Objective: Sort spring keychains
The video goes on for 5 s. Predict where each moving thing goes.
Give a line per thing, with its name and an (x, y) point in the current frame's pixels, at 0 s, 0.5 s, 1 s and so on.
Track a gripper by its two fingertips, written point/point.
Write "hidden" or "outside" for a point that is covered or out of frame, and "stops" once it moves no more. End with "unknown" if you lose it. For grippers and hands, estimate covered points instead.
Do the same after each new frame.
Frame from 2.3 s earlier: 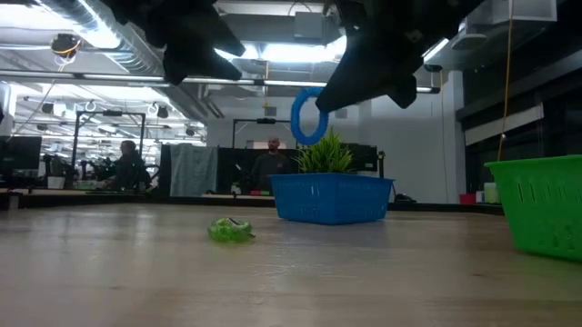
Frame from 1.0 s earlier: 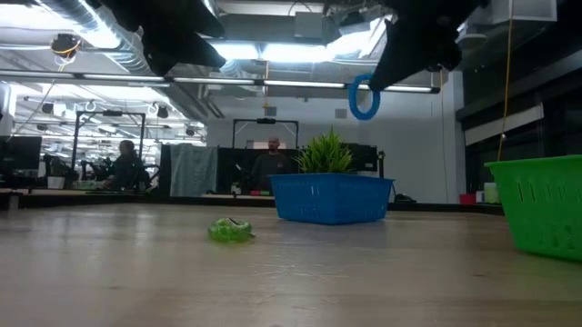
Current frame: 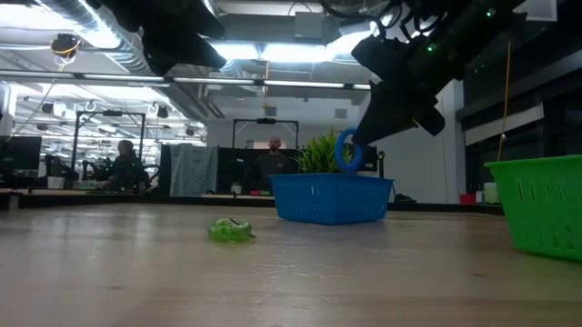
green spring keychain: (231, 231) (231, 231) (231, 231) (231, 231) (231, 231) (231, 231) (231, 231) (231, 231) (239, 231) (245, 203) (250, 166)
robot's left gripper: (223, 63)/(222, 39) (224, 63)/(223, 40) (224, 64)/(223, 41) (224, 64)/(223, 41) (223, 63)/(219, 39) (210, 50)/(194, 19) (202, 97)/(183, 78) (235, 174)/(227, 169) (244, 226)/(241, 229) (242, 225)/(242, 228) (236, 220)/(236, 221)
robot's right gripper: (355, 142)/(356, 143) (350, 139)/(355, 143) (344, 135)/(357, 144) (315, 97)/(331, 116) (306, 34)/(314, 70) (314, 13)/(319, 57) (311, 44)/(317, 87) (310, 34)/(316, 79) stops

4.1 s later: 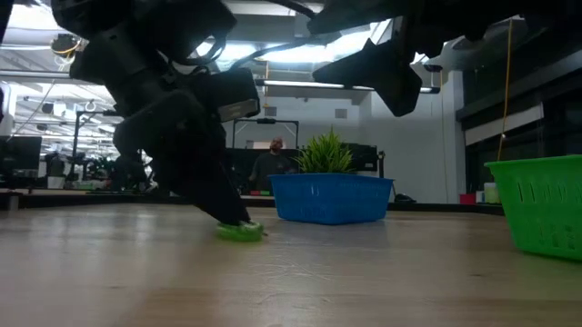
green spring keychain: (241, 232) (246, 195) (251, 159) (256, 123) (283, 63) (291, 48) (294, 55) (318, 29) (343, 4) (463, 25) (568, 54)
robot's left gripper: (248, 226)/(246, 229) (241, 226)/(241, 228) (239, 208)/(239, 208) (253, 116)/(254, 116) (274, 56)/(274, 56) (282, 44)/(283, 44) (284, 46)/(286, 44) (276, 14)/outside outside outside outside
robot's right gripper: (309, 31)/(315, 77) (309, 31)/(315, 76) (309, 30)/(314, 76) (307, 30)/(314, 75) (295, 33)/(306, 72) (291, 37)/(301, 67) (296, 51)/(297, 54) (295, 44)/(295, 47) outside outside outside

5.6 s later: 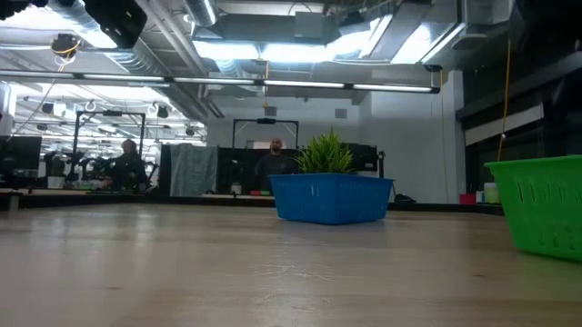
robot's left gripper: outside outside outside outside outside outside outside outside outside (119, 6)/outside (131, 23)/outside
robot's right gripper: outside outside outside (526, 116)/(501, 127) outside/(524, 24) (519, 17)/(488, 35) (504, 83)/(483, 93) (488, 84)/(471, 91) stops

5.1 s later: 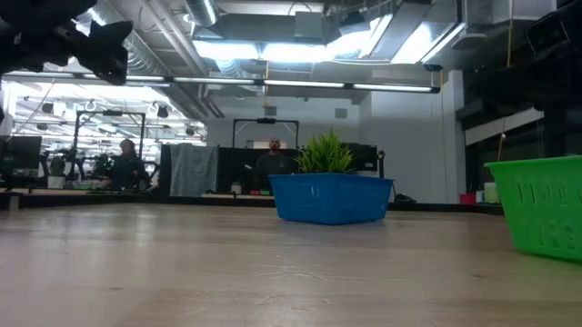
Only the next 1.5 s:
robot's left gripper: (130, 24)/outside (131, 63)/(106, 44) stops

